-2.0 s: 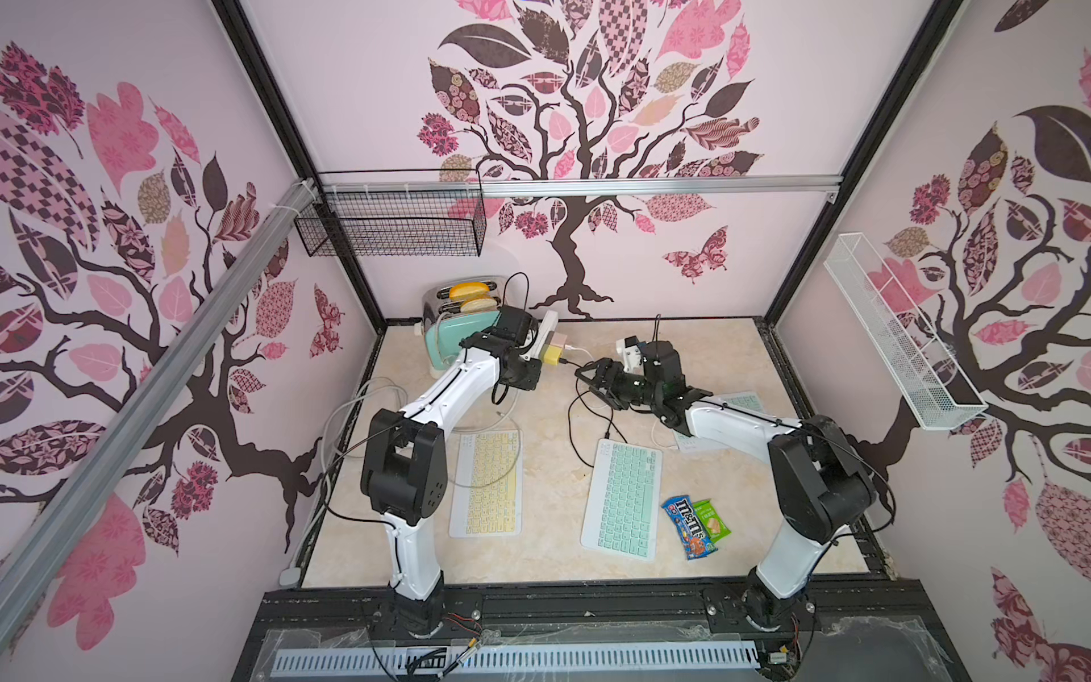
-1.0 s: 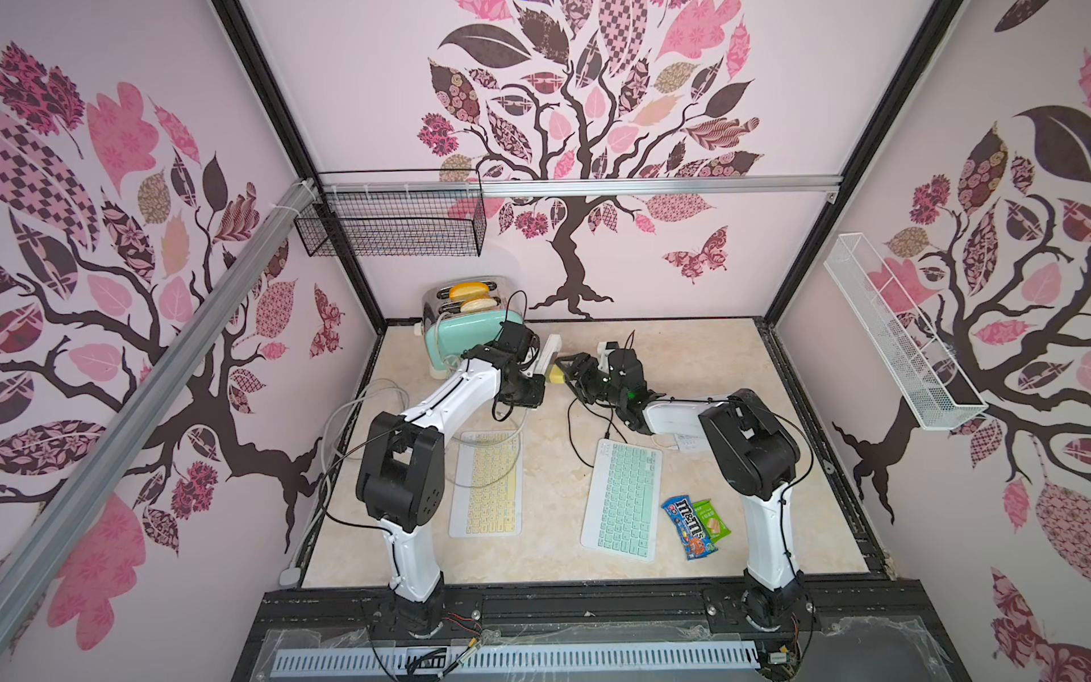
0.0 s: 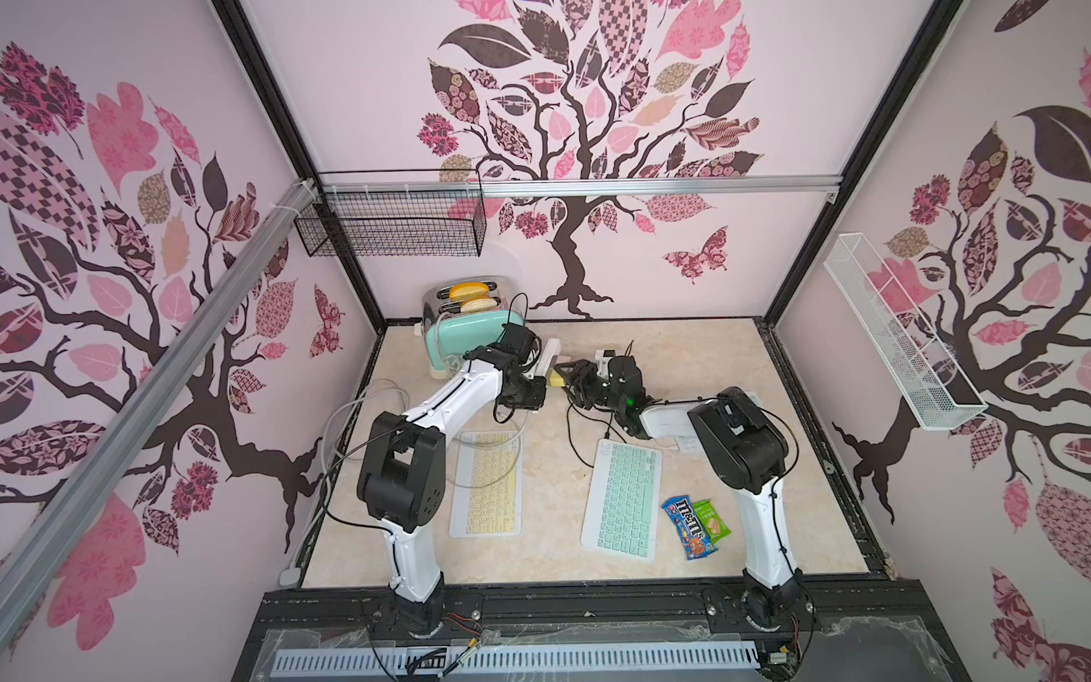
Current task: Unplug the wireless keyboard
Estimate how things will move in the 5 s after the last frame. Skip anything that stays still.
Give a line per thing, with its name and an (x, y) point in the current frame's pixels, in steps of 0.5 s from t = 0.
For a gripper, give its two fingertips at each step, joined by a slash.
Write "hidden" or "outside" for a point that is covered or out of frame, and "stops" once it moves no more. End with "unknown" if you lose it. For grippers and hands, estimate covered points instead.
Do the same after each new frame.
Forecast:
white power strip: (542, 375) (543, 377) (544, 380) (544, 379) (543, 378) (543, 371) (544, 362) (535, 351) stops
yellow charger: (556, 379) (557, 381) (557, 383) (557, 384) (557, 383) (557, 378) (557, 369) (551, 356) stops
pink charger: (561, 365) (562, 367) (562, 370) (563, 369) (563, 367) (563, 361) (564, 352) (555, 339) stops
robot's left gripper: (531, 402)/(540, 402) (531, 405)/(541, 405) (532, 405)/(541, 405) (528, 393)/(548, 391) (525, 395)/(544, 385) (539, 402)/(551, 389) (542, 393)/(549, 384) (540, 383)/(547, 373) stops
robot's right gripper: (554, 367)/(559, 383) (553, 372)/(557, 385) (551, 375)/(554, 385) (552, 380)/(555, 390) (549, 376)/(552, 385) (551, 370)/(553, 378) (552, 363)/(554, 372) (556, 353)/(556, 361) (562, 351)/(562, 360) (550, 342)/(551, 356) (549, 343)/(550, 357)

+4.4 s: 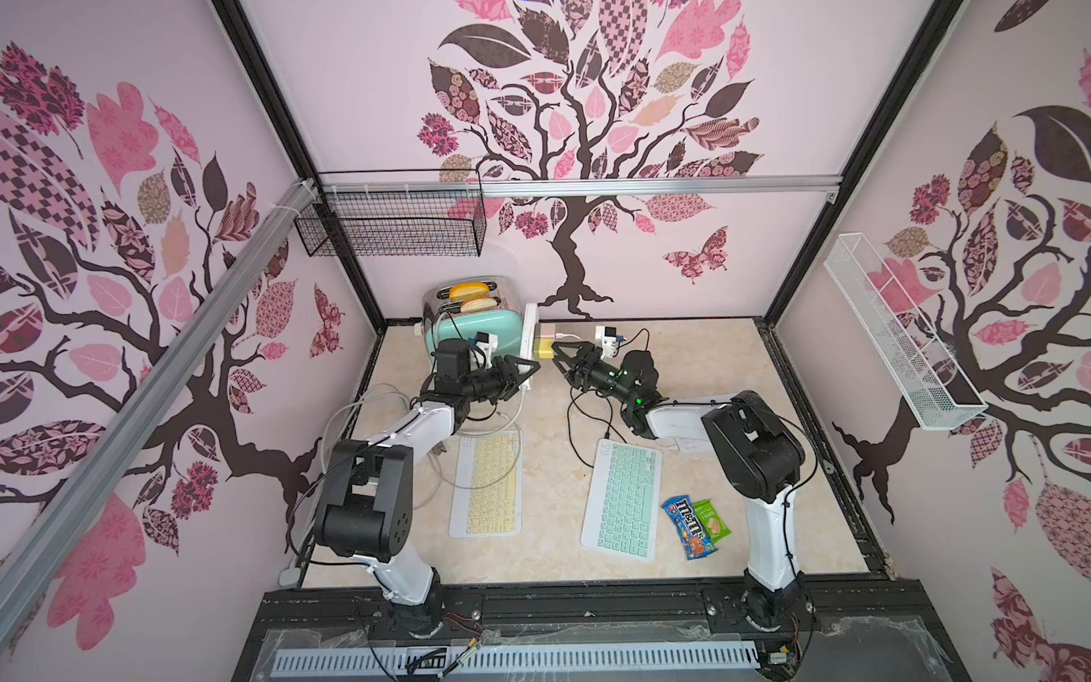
robot's right gripper: (552, 345)/(553, 358) (549, 343)/(550, 357) (550, 347)/(551, 361) (549, 351)/(550, 361) (548, 351)/(549, 362) (555, 354)/(555, 364) (554, 356)/(557, 373) (595, 402)/(617, 419) (572, 355)/(583, 378) (547, 353)/(559, 370) (548, 343)/(551, 354)

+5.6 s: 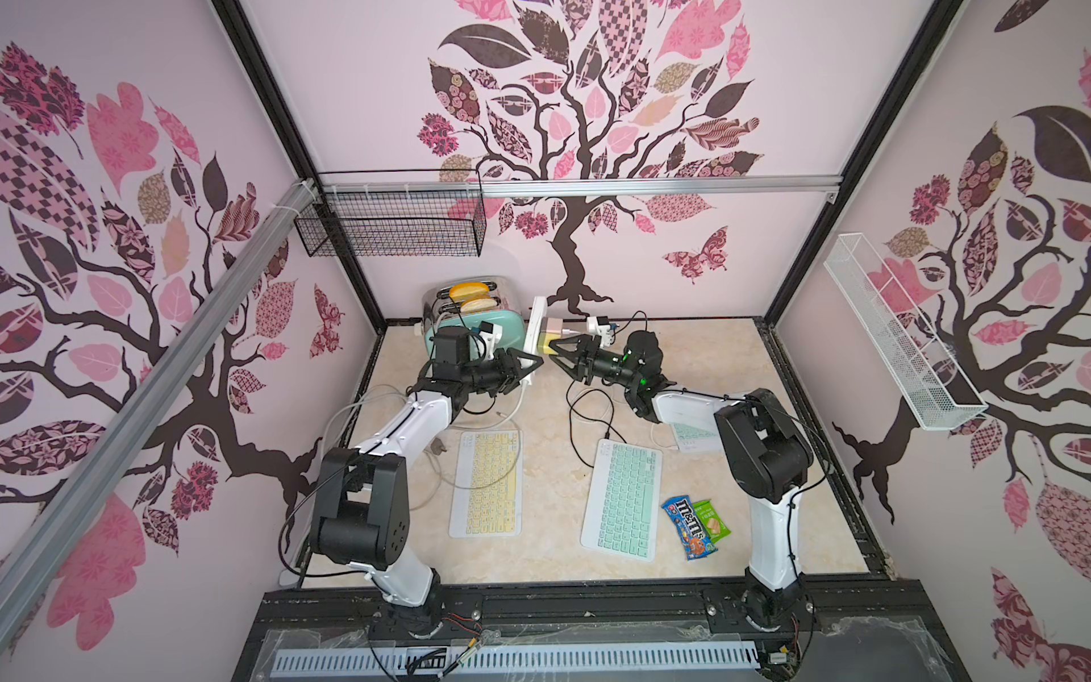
white power strip: (534, 341) (532, 340) (533, 334) (537, 336) (541, 337) (545, 339) (544, 347) (526, 342) (528, 335) (542, 352) (548, 379)
yellow charger: (551, 344) (549, 343) (550, 338) (556, 341) (559, 344) (561, 348) (561, 354) (576, 361) (594, 373) (617, 377) (633, 377)
pink charger: (554, 326) (552, 325) (553, 321) (559, 322) (564, 324) (568, 326) (566, 333) (547, 329) (548, 322) (561, 344) (566, 375)
robot's left gripper: (535, 371)/(542, 362) (531, 368)/(539, 359) (532, 365)/(540, 356) (537, 366)/(545, 358) (543, 369)/(551, 361) (544, 369)/(552, 361) (543, 375)/(551, 366) (540, 379)/(549, 370) (520, 363)/(530, 354) (541, 384)/(552, 378) (539, 406)/(552, 400)
robot's right gripper: (550, 343)/(551, 354) (584, 378)/(595, 399) (597, 388)/(597, 389) (576, 357)/(583, 379) (554, 336)/(557, 352) (552, 336)/(552, 343) (557, 342)/(557, 349) (559, 348)/(560, 354) (579, 365)/(580, 371) (626, 376)/(632, 382) (628, 372)/(636, 376)

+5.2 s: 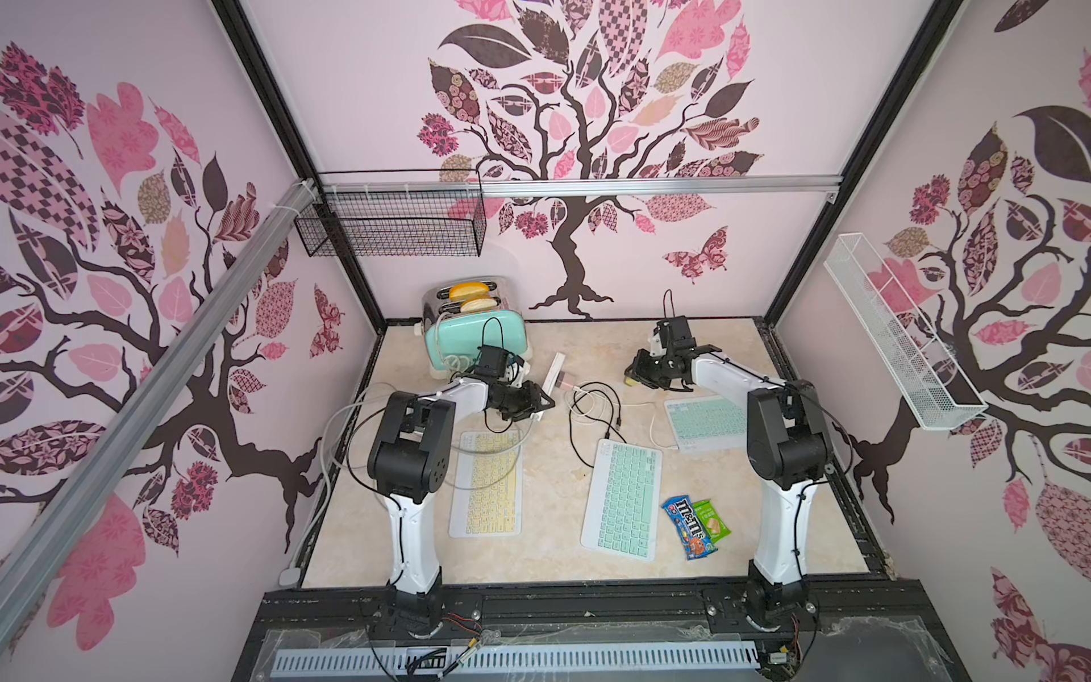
robot's left gripper: (540, 410)/(552, 404) (540, 396)/(552, 390) (533, 393)/(547, 387) (526, 388)/(546, 381) (533, 401)/(556, 401) (551, 466)/(573, 469) (552, 467)/(574, 469) (555, 467)/(576, 469) (557, 468)/(577, 470) (579, 453)/(599, 456) (601, 444)/(613, 446)
robot's right gripper: (625, 372)/(633, 376) (621, 378)/(628, 383) (620, 376)/(627, 381) (619, 367)/(637, 378) (635, 377)/(657, 388) (613, 429)/(631, 432) (609, 423)/(622, 425) (605, 413)/(614, 415) (609, 412)/(610, 413) (615, 394)/(616, 394) (617, 390)/(619, 391)

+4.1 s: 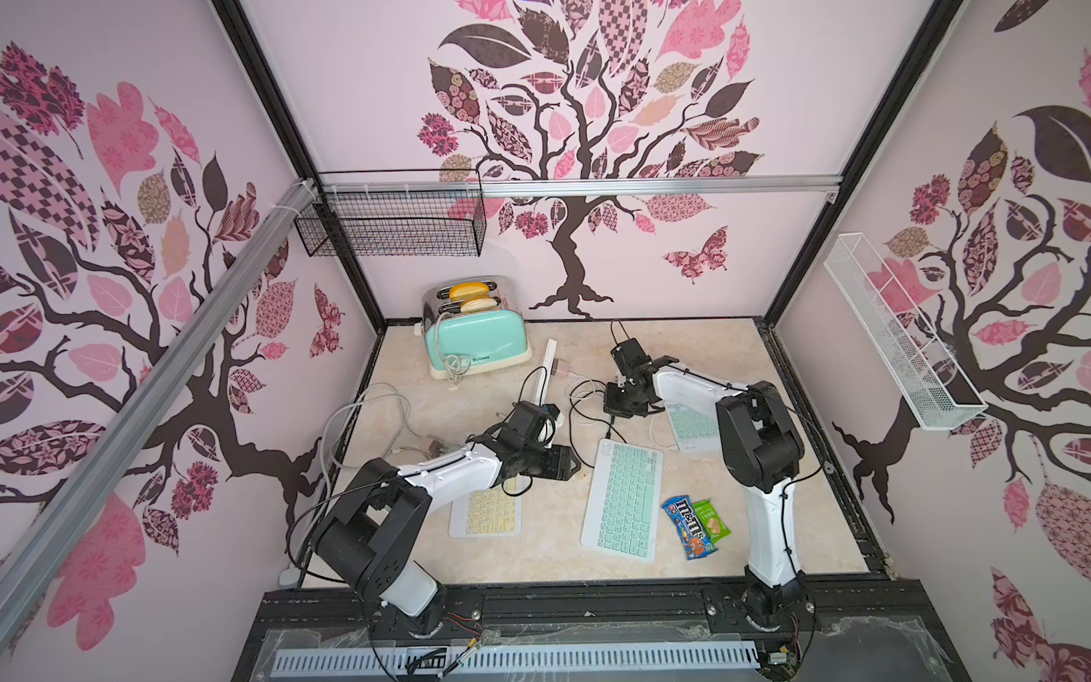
mint green keyboard: (622, 500) (626, 500) (629, 500) (632, 500) (616, 488) (600, 476) (586, 469) (571, 455) stops
black cable: (592, 416) (596, 411) (601, 406) (605, 401) (609, 404) (613, 407) (612, 406) (604, 399) stops
robot's left gripper: (559, 466)/(580, 468) (585, 447)/(604, 450) (604, 444)/(614, 446) (614, 445)/(617, 446) (616, 444)/(617, 444) (593, 430)/(594, 430) (583, 420)/(584, 421) (561, 398)/(561, 398) stops
robot's right gripper: (610, 412)/(612, 412) (615, 391)/(617, 391) (617, 390)/(618, 391) (618, 388)/(619, 389) (609, 381)/(634, 385) (621, 384)/(632, 388) (604, 404)/(604, 399) (597, 415)/(596, 413) stops

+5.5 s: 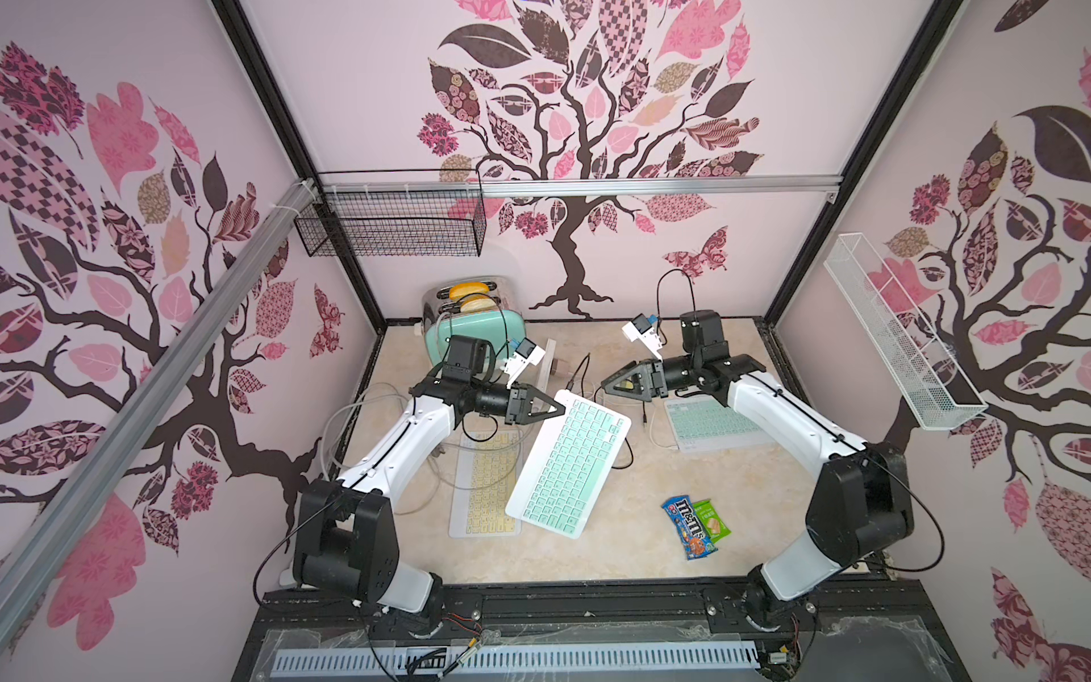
mint green keyboard: (569, 462) (569, 474) (569, 474) (568, 475) (563, 474) (556, 467) (569, 477) (584, 488) stops
black cable: (603, 404) (610, 409) (610, 409) (612, 410) (618, 407) (627, 397) (631, 396) (633, 397) (629, 402) (625, 408) (618, 418)
robot's left gripper: (565, 411)/(565, 412) (568, 422)/(569, 423) (568, 421)/(569, 422) (568, 424)/(568, 424) (564, 445)/(564, 445) (545, 419)/(546, 419) (563, 430)/(564, 430) (564, 444)/(565, 443) (559, 454)/(567, 449) (549, 445)/(564, 439) (542, 428)/(559, 425)
robot's right gripper: (604, 391)/(601, 388) (578, 400)/(576, 397) (573, 398)/(572, 397) (573, 400)/(573, 400) (608, 321)/(608, 321) (622, 315)/(623, 315) (636, 343)/(638, 343) (649, 307)/(650, 307) (639, 339)/(640, 339) (626, 375)/(628, 375) (616, 471)/(621, 471)

